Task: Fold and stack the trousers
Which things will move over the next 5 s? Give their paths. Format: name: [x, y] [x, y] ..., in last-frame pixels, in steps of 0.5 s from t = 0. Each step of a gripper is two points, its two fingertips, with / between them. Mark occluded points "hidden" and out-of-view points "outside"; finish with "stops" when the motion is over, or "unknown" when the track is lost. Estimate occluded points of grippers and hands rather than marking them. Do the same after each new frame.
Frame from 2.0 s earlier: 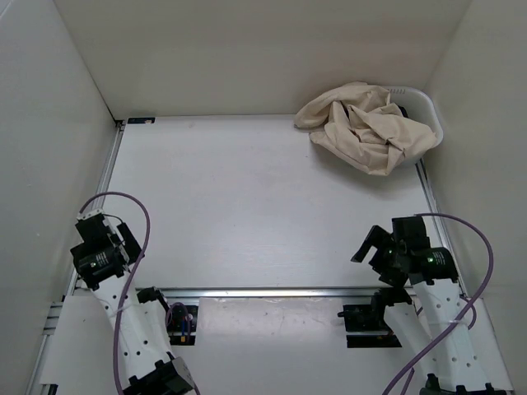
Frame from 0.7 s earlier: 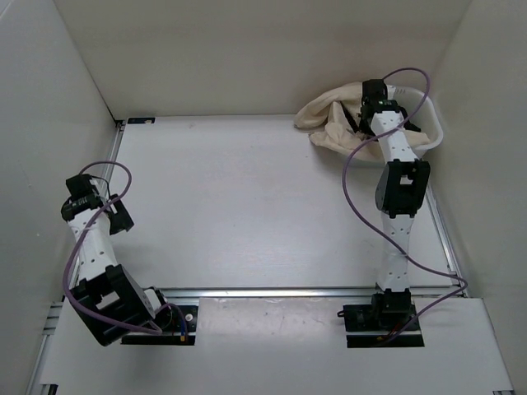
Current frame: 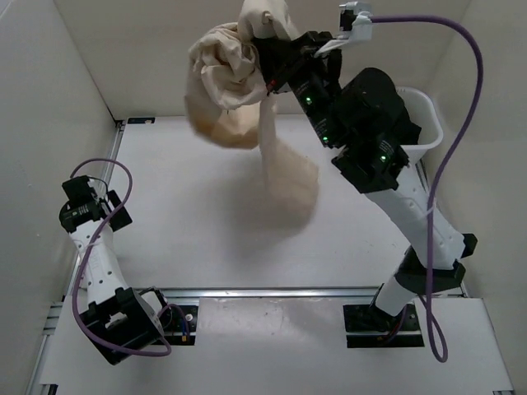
beige trousers: [249, 109] [225, 220] [227, 218] [216, 205] [205, 192] [203, 191] [221, 180] [255, 199] [260, 213] stops
robot's left gripper: [94, 238]/[122, 224] [93, 231]/[121, 217] [165, 235]/[191, 236] [170, 211]/[172, 211] [144, 171]/[172, 171] [157, 262]/[184, 265] [136, 243]/[136, 243] [121, 240]/[126, 239] [108, 281]/[139, 275] [99, 270]/[123, 254] [123, 269]/[128, 265]
robot's right gripper: [257, 37]/[258, 37] [317, 169]/[340, 182] [290, 249]/[311, 247] [199, 233]/[202, 231] [236, 198]/[257, 185] [247, 196]/[266, 186] [261, 173]/[261, 173] [358, 213]/[374, 231] [369, 225]/[385, 246] [348, 214]/[367, 226] [333, 220]/[355, 230]

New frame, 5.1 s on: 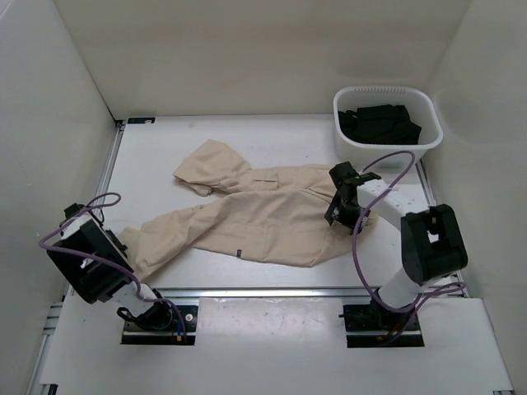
beige trousers: [257, 215] [257, 225] [257, 235] [254, 239] [254, 239] [254, 237] [253, 236] [251, 236] [249, 236] [248, 240] [248, 244]
robot's left gripper: [126, 266]/[126, 266] [90, 247]/[91, 247] [96, 264]/[96, 264] [81, 228]/[107, 212] [162, 198]/[185, 195] [179, 184]/[198, 180] [187, 172]/[188, 171] [185, 187]/[187, 187] [121, 124]/[148, 120] [146, 175]/[161, 172] [155, 229]/[156, 228]
robot's right gripper: [333, 224]/[351, 232] [362, 208]/[362, 208] [402, 277]/[402, 277] [411, 227]/[428, 252] [391, 204]/[401, 228] [384, 214]/[391, 226] [386, 217]/[386, 218] [380, 215]/[380, 215] [382, 191]/[396, 206] [363, 188]/[379, 205] [368, 212]/[368, 212]

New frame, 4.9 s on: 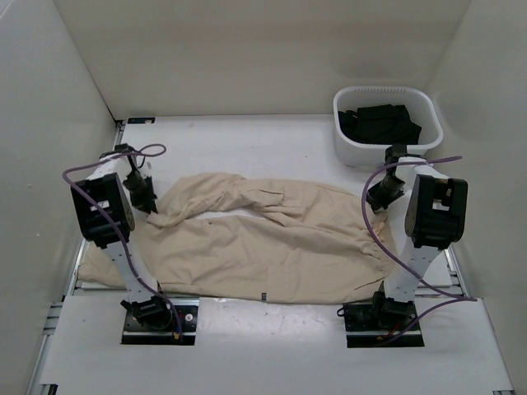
beige trousers: [248, 244] [248, 244] [248, 244] [242, 235] [243, 240] [243, 242] [242, 240] [241, 238] [238, 234] [237, 238] [236, 234]
robot's left gripper: [157, 214]/[158, 214] [134, 180]/[154, 172] [178, 197]/[187, 195] [154, 154]/[155, 154] [161, 228]/[178, 228] [127, 204]/[151, 198] [137, 188]/[158, 182] [147, 193]/[147, 193] [96, 157]/[96, 157] [111, 180]/[111, 180] [146, 153]/[169, 148]
robot's right gripper: [368, 211]/[368, 212] [370, 206]/[370, 206] [370, 207]/[370, 207] [369, 202]/[369, 202] [365, 203]/[365, 203] [370, 202]/[370, 202] [371, 206]/[371, 206] [384, 197]/[384, 197] [394, 178]/[394, 178] [390, 184]/[390, 184] [373, 184]/[373, 184]

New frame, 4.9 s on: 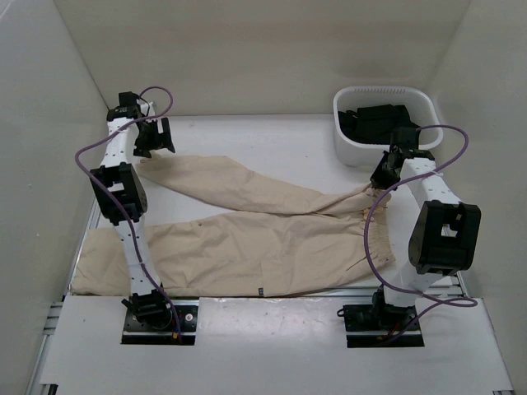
robot's left gripper: [151, 156]/[173, 150] [126, 154]/[148, 147] [94, 178]/[118, 166] [78, 203]/[103, 188] [74, 209]/[99, 192] [76, 212]/[100, 195] [79, 216]/[103, 198] [79, 216]/[103, 199] [84, 220]/[107, 202] [148, 172]/[176, 171] [192, 197]/[215, 204]
robot's right gripper: [374, 186]/[374, 186] [366, 183]/[384, 192] [244, 155]/[267, 144] [212, 186]/[223, 180] [197, 185]/[209, 177] [207, 204]/[225, 187] [208, 204]/[218, 194] [203, 199]/[203, 199] [217, 141]/[218, 141] [244, 148]/[266, 155] [312, 171]/[339, 178]

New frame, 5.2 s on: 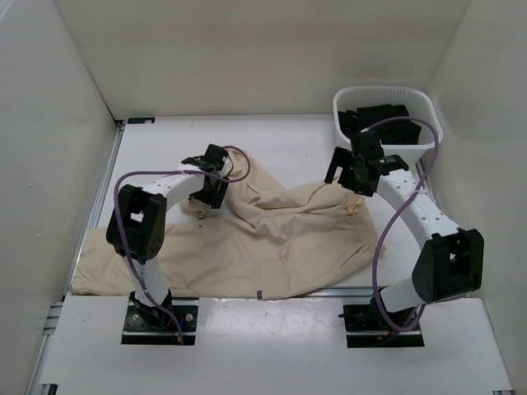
beige trousers: [241, 235] [240, 234] [236, 234] [234, 239] [233, 236] [231, 234] [233, 250] [231, 253] stops
robot's left gripper: [191, 199]/[212, 207] [187, 203]/[187, 203] [98, 139]/[99, 138] [107, 180]/[107, 180] [110, 190]/[111, 190] [82, 173]/[82, 173] [86, 245]/[86, 245] [63, 206]/[64, 206] [80, 260]/[81, 259] [76, 279]/[85, 267] [85, 241]/[105, 222]
robot's right gripper: [328, 181]/[354, 190] [337, 190]/[359, 202] [356, 202]/[356, 202] [367, 209]/[387, 224] [350, 195]/[367, 211] [364, 201]/[364, 201] [376, 248]/[376, 248] [374, 239]/[374, 239] [372, 254]/[373, 254] [372, 261]/[386, 276] [354, 236]/[366, 242]

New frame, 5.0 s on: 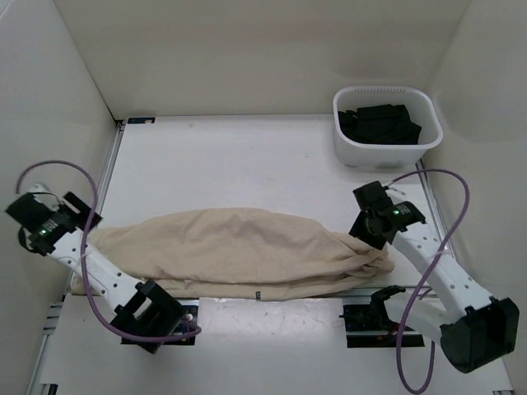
beige trousers: [233, 255] [237, 234] [242, 212] [242, 210] stops
robot's left gripper: [75, 238]/[97, 218] [133, 256]/[153, 251] [137, 216]/[158, 214] [81, 230]/[105, 218] [94, 238]/[117, 226] [96, 255]/[117, 242] [106, 241]/[119, 233] [116, 232]/[117, 232] [95, 200]/[95, 199] [100, 194]/[100, 194] [102, 235]/[103, 234]
robot's right gripper: [356, 235]/[369, 242] [345, 254]/[353, 259] [345, 207]/[356, 213] [358, 203]/[378, 215] [360, 219]/[381, 233] [364, 220]/[384, 235] [362, 222]/[382, 237] [360, 220]/[379, 234] [362, 224]/[376, 234] stops

